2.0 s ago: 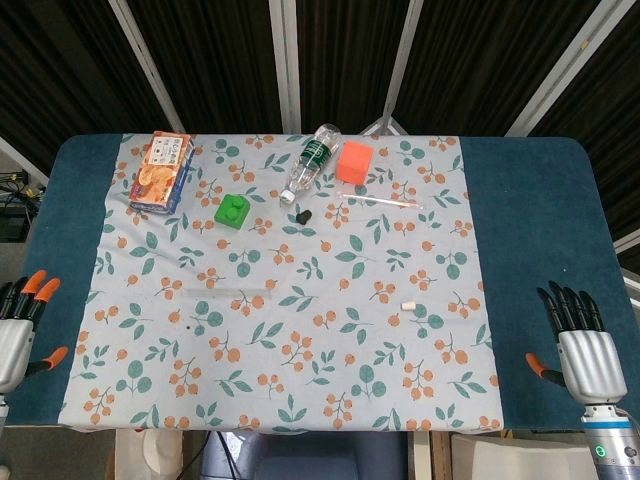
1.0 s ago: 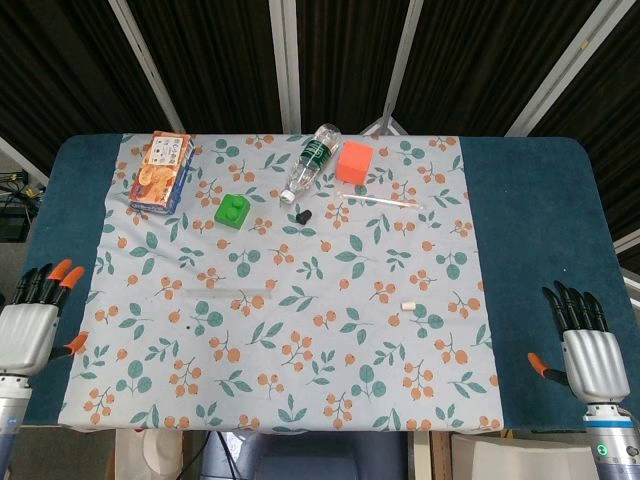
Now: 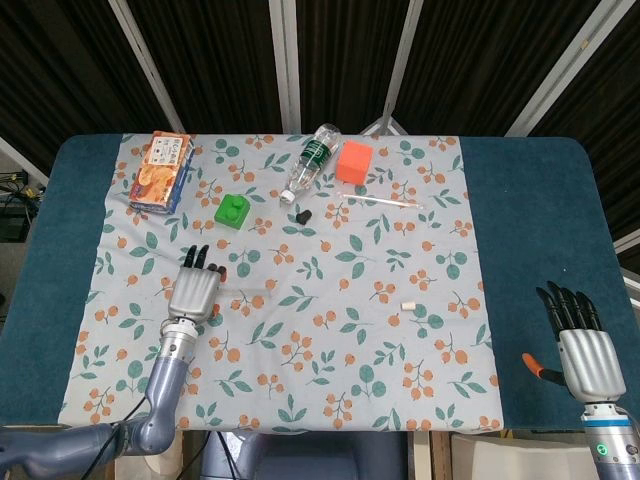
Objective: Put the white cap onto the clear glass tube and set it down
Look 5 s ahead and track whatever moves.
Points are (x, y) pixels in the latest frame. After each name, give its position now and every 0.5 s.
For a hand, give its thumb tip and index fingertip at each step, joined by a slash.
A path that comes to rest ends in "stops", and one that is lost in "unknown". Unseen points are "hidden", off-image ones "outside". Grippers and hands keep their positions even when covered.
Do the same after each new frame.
clear glass tube: (227, 293) (227, 293) (228, 292) (236, 289) (244, 284) (244, 270) (235, 260) (233, 259) stops
left hand: (216, 308)/(223, 275) (220, 304)/(227, 276) (223, 300)/(228, 281) (233, 296)/(236, 281) (244, 290)/(247, 278) (239, 278)/(243, 265) (232, 267)/(236, 254) (231, 266)/(234, 253) (229, 265)/(233, 252) stops
right hand: (523, 355)/(537, 288) (522, 356)/(537, 289) (522, 355)/(536, 290) (522, 356)/(537, 290) (519, 352)/(532, 286) (485, 335)/(486, 282) (444, 324)/(438, 293) (421, 319)/(417, 297) (413, 313)/(409, 295) stops

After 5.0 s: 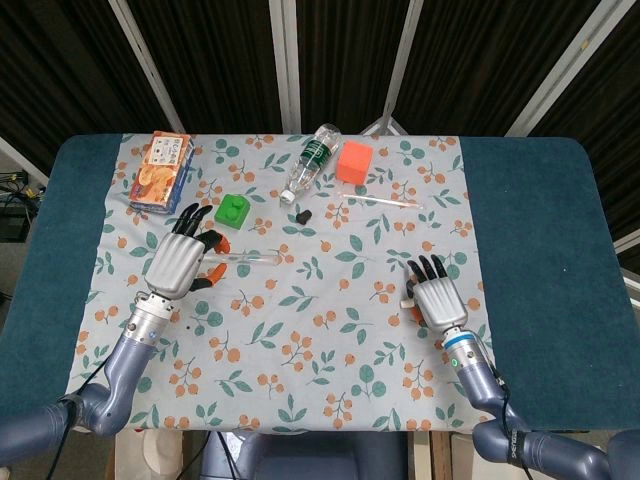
clear glass tube: (229, 258) (231, 258) (256, 254) (292, 256) (295, 257) (298, 259) (302, 259) (307, 262) stops
small white cap: (407, 304) (405, 300) (409, 261) (400, 236) (382, 245) (371, 249) (358, 241) (357, 244) (356, 246) (356, 249) (355, 251)
left hand: (225, 264)/(228, 252) (227, 265)/(230, 252) (255, 262)/(256, 249) (290, 263)/(290, 251) (293, 264)/(293, 251) (296, 267)/(296, 255) (298, 268)/(298, 256) (303, 271)/(303, 258) (305, 271)/(305, 259) stops
right hand: (412, 309)/(410, 297) (410, 305)/(408, 293) (415, 266)/(413, 253) (407, 241)/(403, 227) (389, 250)/(380, 237) (378, 254)/(369, 240) (364, 247)/(355, 233) (364, 249)/(355, 235) (363, 252)/(354, 238) (362, 254)/(353, 240) (360, 256)/(351, 241)

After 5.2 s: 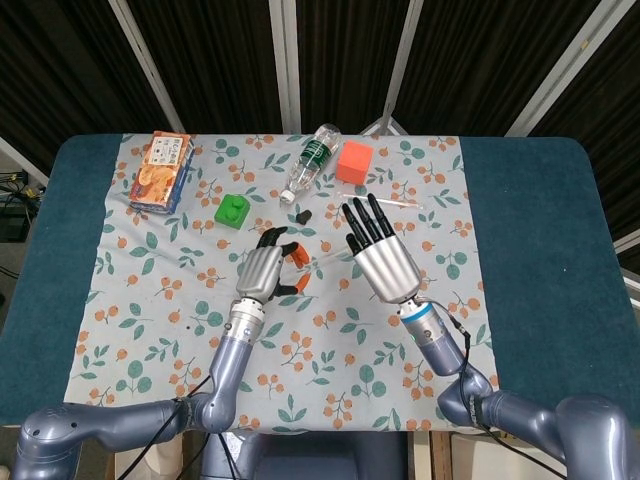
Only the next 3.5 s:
clear glass tube: (312, 265) (315, 266) (316, 266) (316, 266) (304, 272) (288, 281) (277, 287) (275, 288)
small white cap: (354, 252) (354, 254) (355, 255) (357, 254) (345, 263) (328, 279) (318, 292) (318, 291)
left hand: (309, 274)/(308, 262) (311, 275)/(310, 263) (312, 276)/(312, 263) (312, 276)/(312, 264) (299, 281)/(300, 268) (281, 287)/(284, 275) (267, 292)/(273, 277) (261, 293)/(269, 259)
right hand: (359, 257)/(350, 242) (358, 259)/(349, 244) (357, 260)/(346, 241) (363, 260)/(342, 229) (385, 250)/(359, 205) (402, 242)/(376, 193) (411, 244)/(385, 193) (419, 255)/(393, 202)

